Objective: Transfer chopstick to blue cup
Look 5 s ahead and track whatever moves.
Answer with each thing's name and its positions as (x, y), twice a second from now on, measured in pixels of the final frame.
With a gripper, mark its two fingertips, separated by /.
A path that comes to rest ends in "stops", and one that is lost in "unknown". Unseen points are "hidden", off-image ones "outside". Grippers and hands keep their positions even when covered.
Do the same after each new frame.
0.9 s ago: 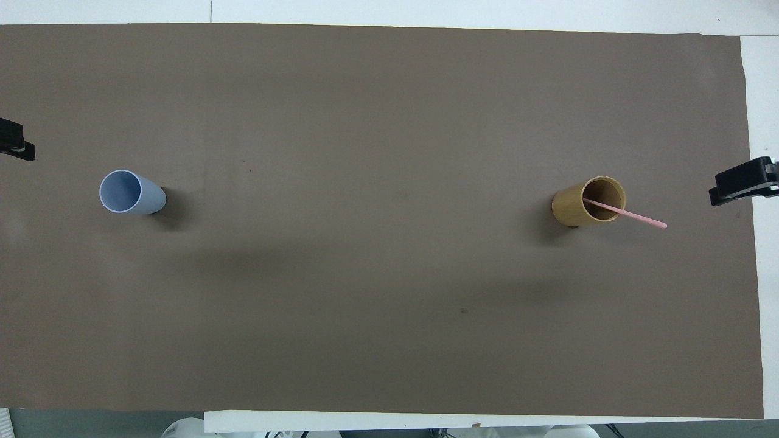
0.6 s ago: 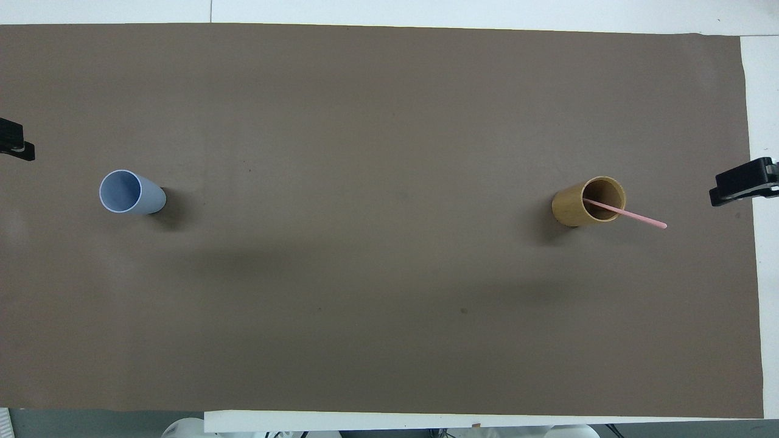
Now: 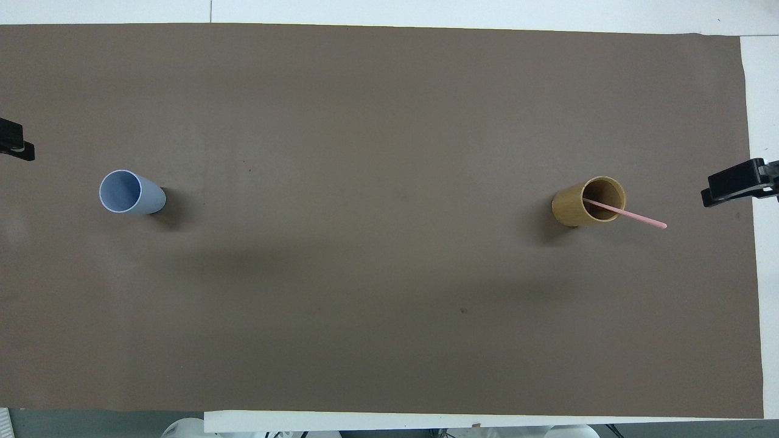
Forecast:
blue cup: (131, 192) (131, 192) (131, 192) (131, 192) (131, 192) (142, 189) (244, 196) (321, 208) (321, 207) (322, 215) (321, 214)
pink chopstick: (620, 212) (620, 212) (620, 212) (620, 212) (620, 212) (638, 213) (667, 217) (656, 216) (608, 215) (457, 213) (341, 236)
robot's left gripper: (29, 160)/outside (29, 160)/outside (29, 160)/outside (26, 155)/outside (105, 182)/(56, 195) (130, 193)/(107, 201) (248, 196)/(246, 197) (316, 213)/(304, 219) (287, 165)/(241, 191) (51, 152)/outside (40, 156)/outside
robot's right gripper: (777, 195)/(707, 200) (732, 176)/(679, 203) (668, 201)/(628, 229) (652, 214)/(621, 236) (638, 224)/(632, 228) (668, 226)/(664, 229) (725, 239)/(720, 242) (690, 234)/(685, 236) (676, 232)/(671, 235) (478, 239)/(473, 241) (353, 266)/(347, 266)

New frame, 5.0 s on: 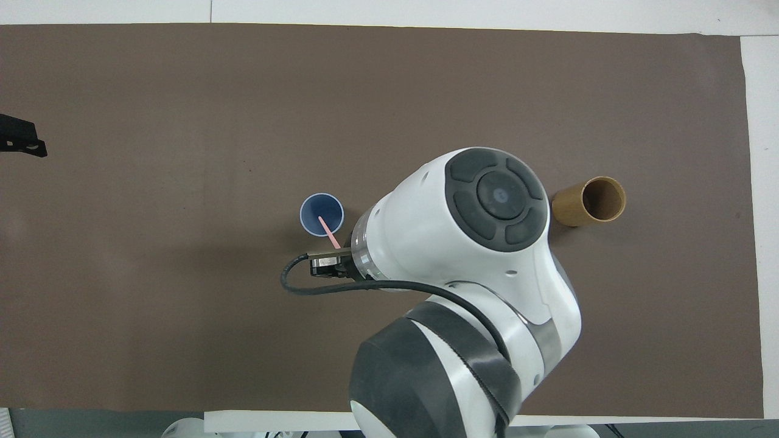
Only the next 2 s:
robot's right gripper: (350, 269)/(344, 269) (347, 271)/(342, 272) (365, 261)/(327, 263) (562, 173)/(499, 176) outside/(730, 174)

